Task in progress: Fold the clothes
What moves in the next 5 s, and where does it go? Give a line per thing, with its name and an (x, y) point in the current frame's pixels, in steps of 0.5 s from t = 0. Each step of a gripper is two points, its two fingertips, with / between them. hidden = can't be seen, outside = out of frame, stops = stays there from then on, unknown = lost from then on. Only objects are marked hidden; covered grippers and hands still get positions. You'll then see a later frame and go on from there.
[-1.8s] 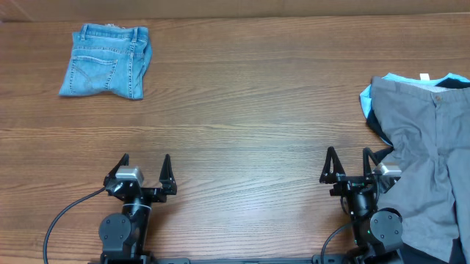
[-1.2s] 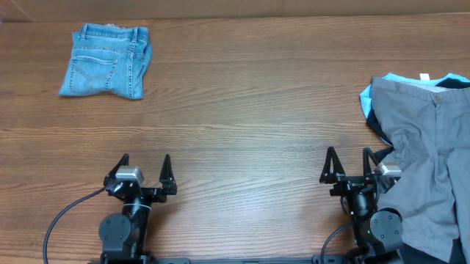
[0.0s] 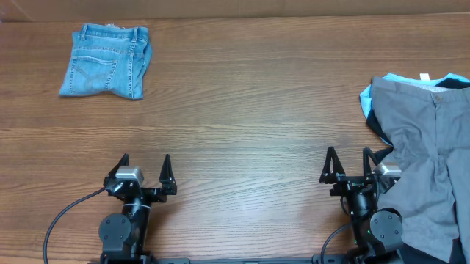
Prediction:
robot's left gripper: (129, 155)/(167, 155) (129, 155)/(167, 155) (129, 155)/(167, 155) (129, 155)/(167, 155) (129, 155)/(167, 155) (131, 154)/(168, 154) (139, 153)/(175, 157) (123, 151)/(163, 150) (127, 140)/(167, 132) (138, 139)/(175, 131) (138, 134)/(176, 126)
robot's right gripper: (331, 149)/(364, 150) (330, 149)/(364, 150) (331, 149)/(364, 150) (330, 149)/(364, 150) (330, 149)/(364, 150) (324, 151)/(357, 148) (317, 154)/(350, 149) (322, 150)/(358, 145) (291, 115)/(324, 116) (374, 82)/(399, 102) (374, 109)/(389, 117)

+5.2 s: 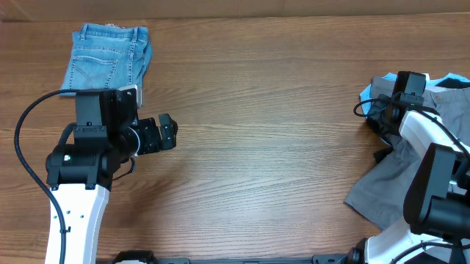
grey shorts: (430, 163) (430, 163) (430, 163) (430, 163) (430, 163) (427, 163) (423, 157) (383, 128) (263, 90) (246, 94) (239, 95)
robot's left gripper: (138, 133)/(176, 126) (142, 136)/(178, 128) (146, 136)/(181, 128) (147, 136)/(182, 129) (147, 136)/(182, 129) (147, 138)/(182, 130) (148, 139)/(183, 131) (121, 124)/(163, 115) (55, 95)/(112, 80) (84, 93)/(134, 82) (97, 95)/(145, 85)
robot's right gripper: (378, 110)/(391, 117) (372, 115)/(384, 119) (391, 87)/(400, 90) (379, 91)/(399, 97) (381, 110)/(382, 110) (412, 86)/(415, 87) (401, 93)/(401, 93) (370, 22)/(370, 22) (196, 110)/(228, 90) (303, 78)/(338, 85) (318, 124)/(339, 133)

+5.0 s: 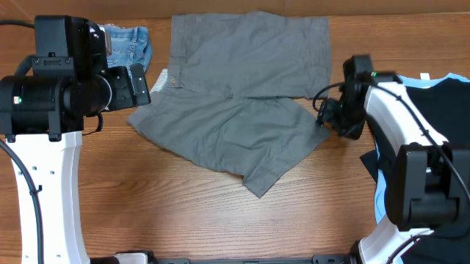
grey shorts: (239, 95) (247, 95) (256, 94) (263, 93) (264, 93) (255, 103) (251, 108) (248, 107) (250, 115) (255, 128) (251, 123)
robot's left gripper: (97, 95)/(145, 85) (98, 98)/(145, 88) (102, 110)/(148, 101) (142, 138)/(170, 133) (171, 149)/(181, 148) (161, 165)/(161, 165) (158, 165)/(158, 165) (154, 162)/(155, 162) (144, 171)/(144, 171) (144, 164)/(144, 163) (144, 140)/(145, 140)
robot's right gripper: (318, 124)/(339, 133) (326, 127)/(326, 127) (345, 96)/(373, 112) (332, 121)/(355, 136) (331, 125)/(355, 141) (325, 165)/(344, 179) (317, 185)/(327, 194) (331, 178)/(331, 178) (372, 141)/(372, 141) (368, 98)/(368, 98) (330, 71)/(330, 71)

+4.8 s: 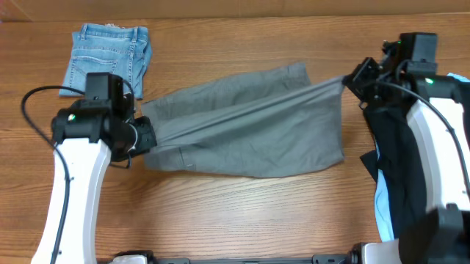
grey shorts: (253, 125) (248, 122) (249, 121) (250, 121) (248, 121) (247, 127) (247, 134) stops
robot's left gripper: (145, 144)/(146, 144) (141, 136)/(144, 135) (131, 124)/(140, 121) (137, 138)/(150, 133) (151, 157)/(173, 150) (161, 163)/(165, 161) (141, 127)/(171, 118) (194, 115)/(195, 115) (163, 121)/(170, 120) (126, 116)/(148, 109) (143, 143)/(167, 135)
robot's right gripper: (345, 79)/(345, 79) (314, 58)/(314, 58) (315, 52)/(316, 53) (312, 84)/(335, 102) (318, 124)/(334, 131) (326, 149)/(341, 158) (330, 117)/(331, 118) (286, 145)/(286, 145) (292, 166)/(292, 166) (296, 170)/(297, 170) (287, 132)/(287, 132)

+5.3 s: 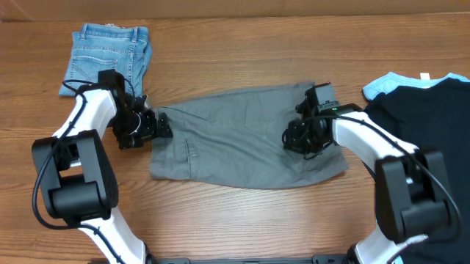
grey shorts: (248, 138) (251, 138) (224, 150) (223, 155) (230, 157) (233, 158) (233, 158) (239, 160) (246, 161) (246, 161) (242, 150)
robot's left gripper: (144, 144)/(173, 135) (173, 144)/(178, 143) (149, 152)/(150, 152) (153, 111)/(154, 111) (226, 122)/(236, 124) (231, 140)/(247, 144) (199, 135)/(213, 137) (192, 169)/(199, 170) (196, 147)/(209, 146) (212, 167)/(219, 166) (197, 132)/(204, 131)
robot's right gripper: (286, 148)/(286, 148) (285, 150)/(285, 150) (292, 150)/(292, 150) (295, 135)/(295, 135) (297, 134)/(297, 135) (299, 137)/(303, 138) (256, 163)/(271, 159) (282, 189)/(294, 189) (277, 108)/(289, 109) (283, 130)/(288, 130) (300, 138)/(305, 139)

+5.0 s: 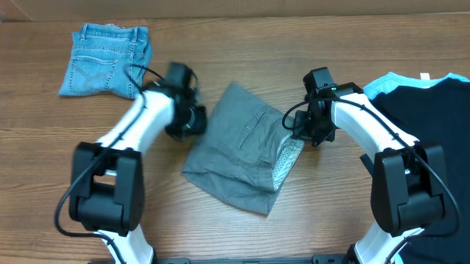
grey shorts: (242, 150) (241, 150) (236, 150) (230, 149) stops
robot's left gripper: (197, 132)/(204, 131) (208, 128)/(213, 127) (207, 180)/(210, 180) (180, 147)/(186, 146) (197, 123)/(204, 121) (225, 203)/(228, 203) (220, 209)/(223, 209) (185, 191)/(213, 182) (189, 203)/(217, 188) (189, 196)/(215, 179) (190, 186)/(206, 176)
robot's right gripper: (300, 138)/(305, 139) (266, 140)/(273, 140) (266, 184)/(273, 183) (278, 130)/(278, 130) (278, 136)/(278, 136) (280, 143)/(280, 143) (283, 150)/(283, 150) (275, 131)/(285, 132) (279, 143)/(279, 143) (281, 156)/(281, 156) (280, 160)/(287, 160)

